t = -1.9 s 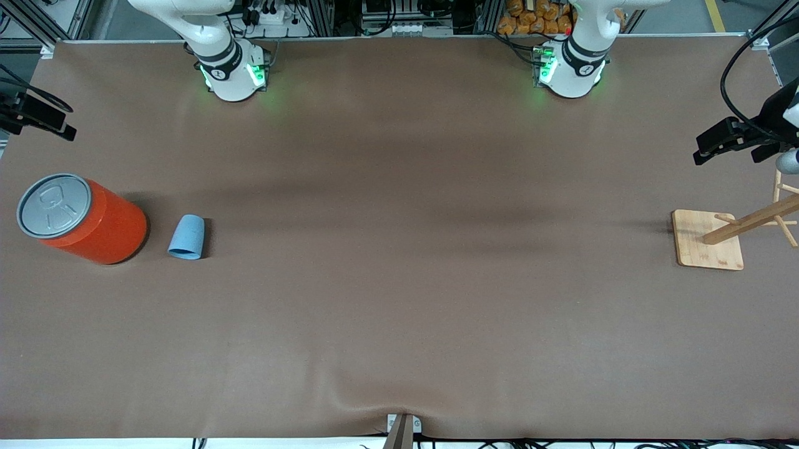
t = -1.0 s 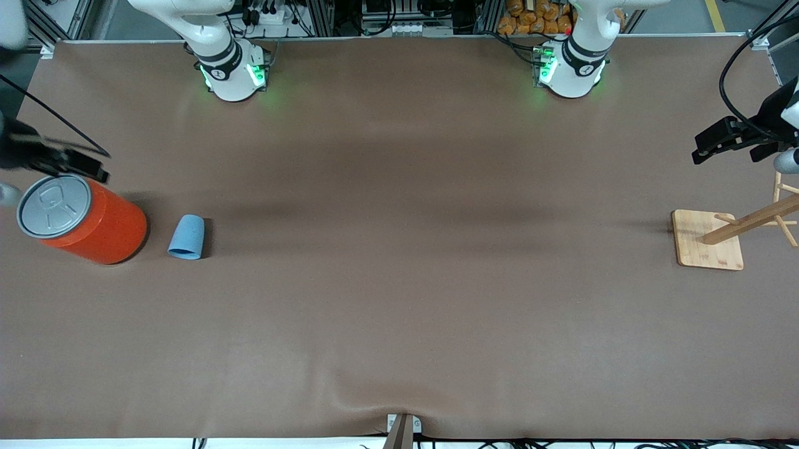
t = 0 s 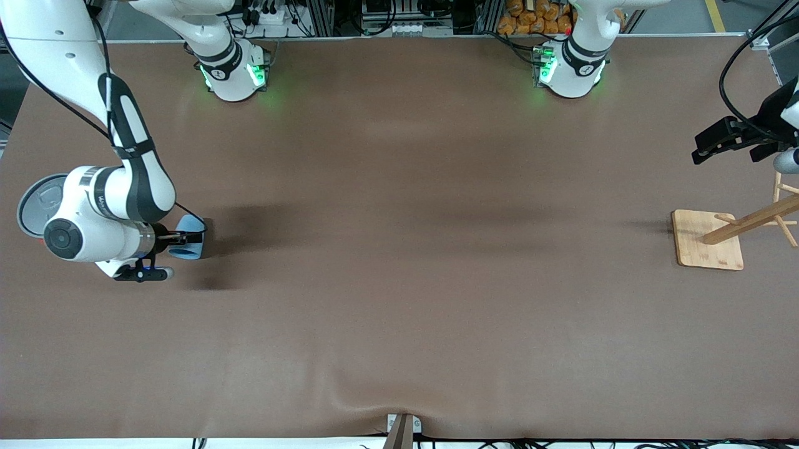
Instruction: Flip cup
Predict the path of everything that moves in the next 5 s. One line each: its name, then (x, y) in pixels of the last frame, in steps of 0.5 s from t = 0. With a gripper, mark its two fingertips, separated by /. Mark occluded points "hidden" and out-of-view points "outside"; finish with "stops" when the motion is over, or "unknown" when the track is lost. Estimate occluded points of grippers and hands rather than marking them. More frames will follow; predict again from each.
blue cup: (187, 237) (193, 247) (199, 257) (252, 268) (363, 250) (393, 246) (398, 250) stops
robot's left gripper: (696, 160)/(749, 157) (692, 162)/(745, 160) (694, 163)/(746, 160) (693, 163)/(745, 160) (692, 161)/(744, 158) (688, 160)/(740, 158) (685, 161)/(736, 159) (659, 162)/(704, 163) (589, 200)/(617, 206) (514, 238)/(532, 248) (446, 248)/(461, 258)
robot's right gripper: (166, 238)/(198, 238) (172, 241)/(203, 237) (180, 252)/(204, 240) (234, 284)/(253, 260) (358, 266)/(365, 240) (383, 260)/(387, 229) (387, 261)/(391, 229) (330, 262)/(343, 224) (224, 249)/(257, 212) (94, 203)/(142, 176) (48, 141)/(100, 138)

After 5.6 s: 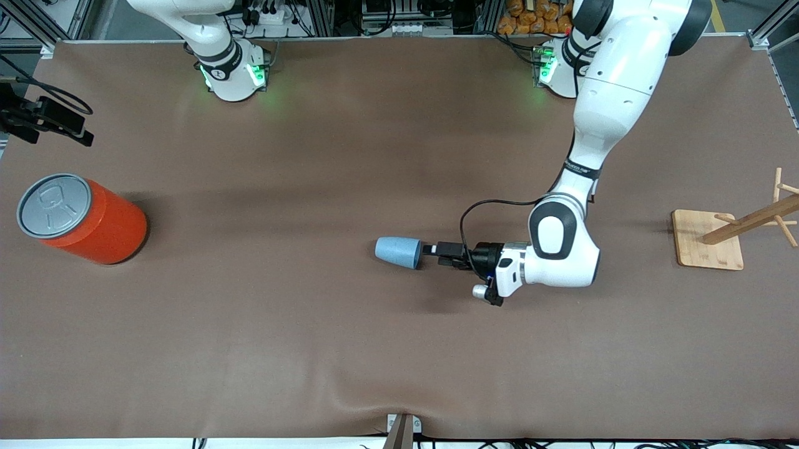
blue cup: (398, 252) (398, 252) (398, 252) (398, 252) (398, 254) (405, 255) (450, 256) (537, 259) (589, 261) (585, 252) (577, 243)
robot's left gripper: (422, 251)/(436, 260) (410, 247)/(424, 255) (403, 250)/(419, 257) (389, 246)/(402, 254) (400, 256)/(401, 257) (404, 259)/(405, 260) (433, 259)/(435, 260) (537, 262)/(539, 262) (586, 263)/(588, 264) (573, 253)/(576, 253) (560, 249)/(582, 249)
robot's right gripper: (39, 139)/(90, 141) (48, 131)/(97, 134) (53, 128)/(102, 131) (39, 128)/(86, 133) (31, 127)/(78, 133) (27, 123)/(75, 129) (28, 123)/(76, 129) (25, 129)/(74, 133) (9, 157)/(60, 161) outside/(41, 158) (1, 146)/(53, 150)

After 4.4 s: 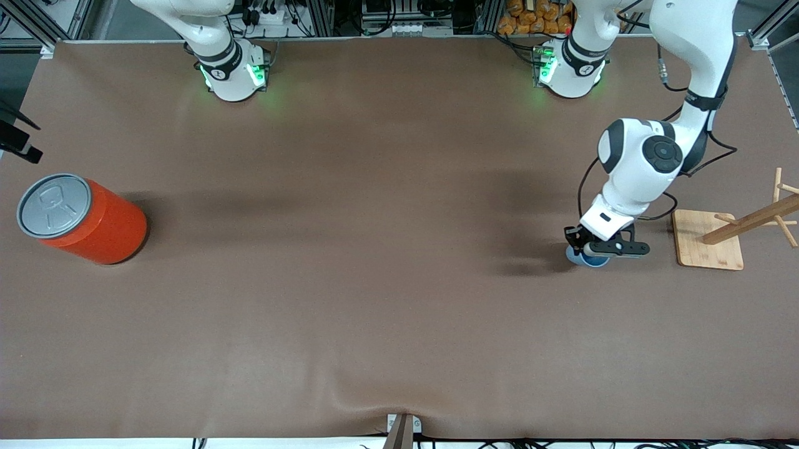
robot's left gripper: (577, 254)/(579, 254) (562, 249)/(579, 249) (557, 242)/(591, 242) (573, 230)/(612, 230) (601, 241)/(642, 240) (620, 236)/(663, 235) (664, 182)/(713, 182) (685, 148)/(739, 149) (690, 163)/(744, 164) (724, 160)/(776, 155) (714, 158)/(766, 152)
robot's right gripper: outside/(37, 159) (2, 149)/(53, 152) (7, 146)/(59, 148) (14, 139)/(66, 141) (15, 139)/(68, 141) (20, 139)/(72, 141) (19, 139)/(72, 141) (19, 139)/(72, 140) (16, 139)/(68, 141) (5, 138)/(59, 140) outside/(51, 138)

